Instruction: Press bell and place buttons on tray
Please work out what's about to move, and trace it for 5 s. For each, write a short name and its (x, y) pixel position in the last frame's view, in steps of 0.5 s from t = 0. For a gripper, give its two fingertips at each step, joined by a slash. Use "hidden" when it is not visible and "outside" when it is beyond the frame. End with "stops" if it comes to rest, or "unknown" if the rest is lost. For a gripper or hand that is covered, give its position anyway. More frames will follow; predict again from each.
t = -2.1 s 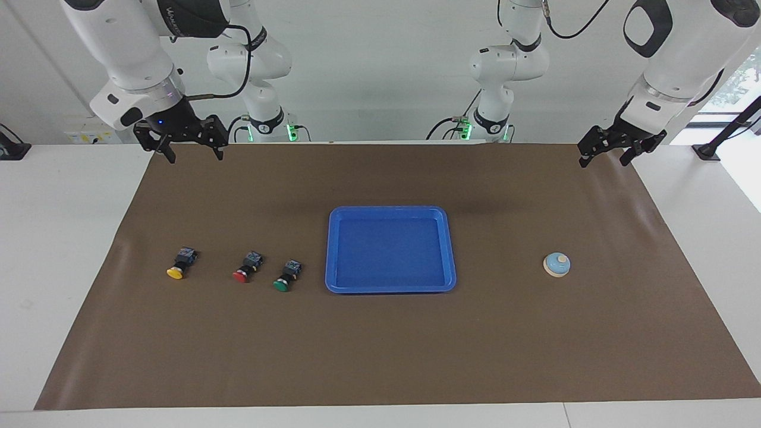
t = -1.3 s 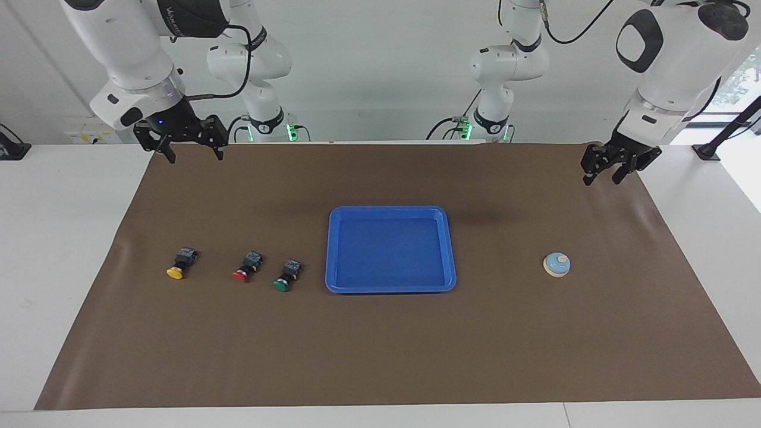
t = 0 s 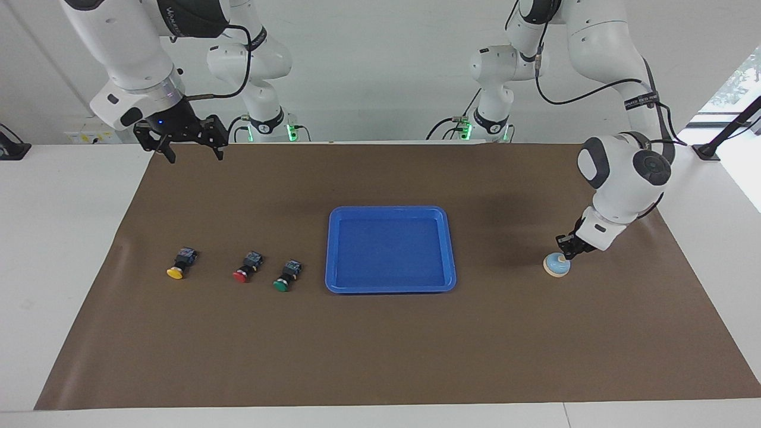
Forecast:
robot's left gripper: (570, 256)/(571, 256) (566, 260)/(567, 260) (587, 227)/(588, 227) (592, 160)/(620, 158) (583, 159)/(621, 157) stops
robot's right gripper: (174, 159)/(219, 156) (174, 159)/(219, 156) (173, 159)/(218, 156) (164, 158)/(208, 157) (167, 163)/(211, 161) (204, 190)/(244, 192) (250, 232)/(285, 238) (262, 247)/(294, 256) (276, 261)/(306, 271) (277, 269)/(307, 279) (284, 274)/(301, 280)

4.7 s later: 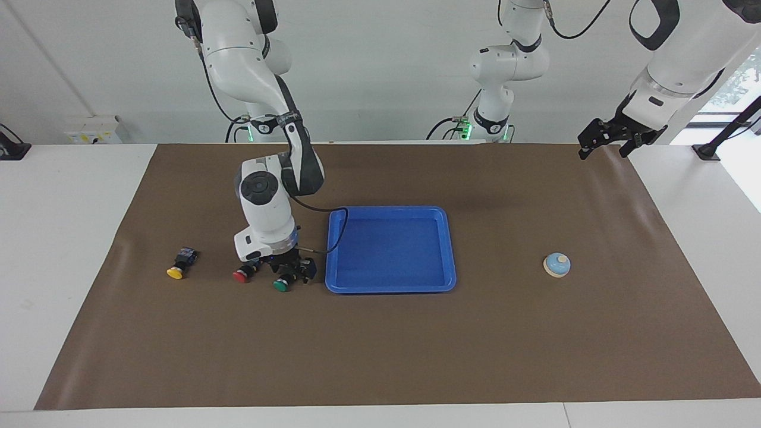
green push button: (288, 276) (287, 275) (288, 273) (358, 239) stops
robot's right gripper: (277, 271)/(305, 280) (286, 275)/(299, 279) (294, 258)/(308, 262) (355, 235)/(369, 236) (352, 241)/(366, 241) (346, 233)/(377, 234) (277, 230)/(312, 237) (226, 245)/(258, 255) (229, 259)/(259, 268) (234, 258)/(263, 268) (243, 263)/(256, 267)

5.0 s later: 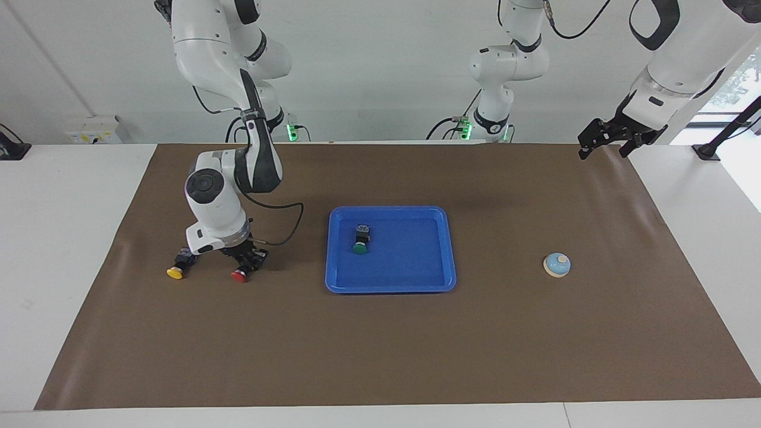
red push button: (245, 267) (257, 264) (332, 243) (387, 232) (394, 239) stops
robot's right gripper: (243, 263)/(256, 267) (259, 257)/(274, 261) (332, 235)/(347, 238) (386, 227)/(401, 229) (388, 238)/(402, 239) (388, 235)/(403, 237) (369, 229)/(400, 235) (289, 231)/(324, 240) (193, 238)/(229, 246) (167, 245)/(199, 254) (170, 247)/(201, 256)

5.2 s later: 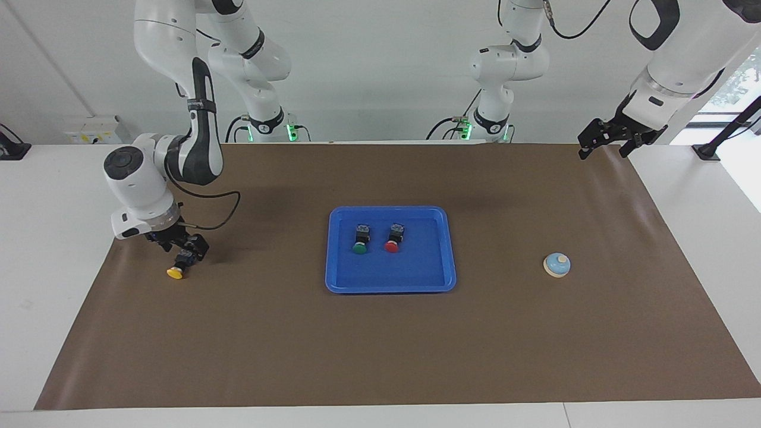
yellow push button: (182, 263) (182, 263) (186, 263) (221, 259) (327, 233) (403, 234) (421, 237) (424, 244) stops
robot's right gripper: (170, 251)/(200, 259) (172, 258)/(199, 266) (182, 260)/(196, 263) (215, 254)/(231, 257) (319, 228)/(335, 230) (398, 232)/(413, 234) (417, 239)/(430, 241) (413, 237)/(436, 242) (360, 229)/(394, 241) (257, 220)/(297, 224) (183, 188)/(228, 186)

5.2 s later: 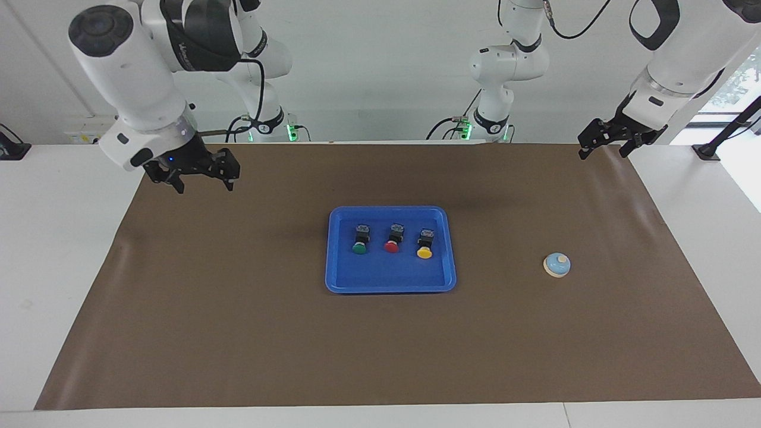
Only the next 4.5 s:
robot's left gripper: (585, 156)/(622, 153) (584, 156)/(622, 153) (594, 184)/(613, 182) (588, 247)/(588, 247) (577, 257)/(577, 257) (569, 258)/(569, 258) (567, 259)/(567, 259) (592, 214)/(608, 212) (591, 157)/(629, 154) (585, 159)/(623, 156)
robot's right gripper: (174, 167)/(219, 166) (166, 145)/(210, 145) stops

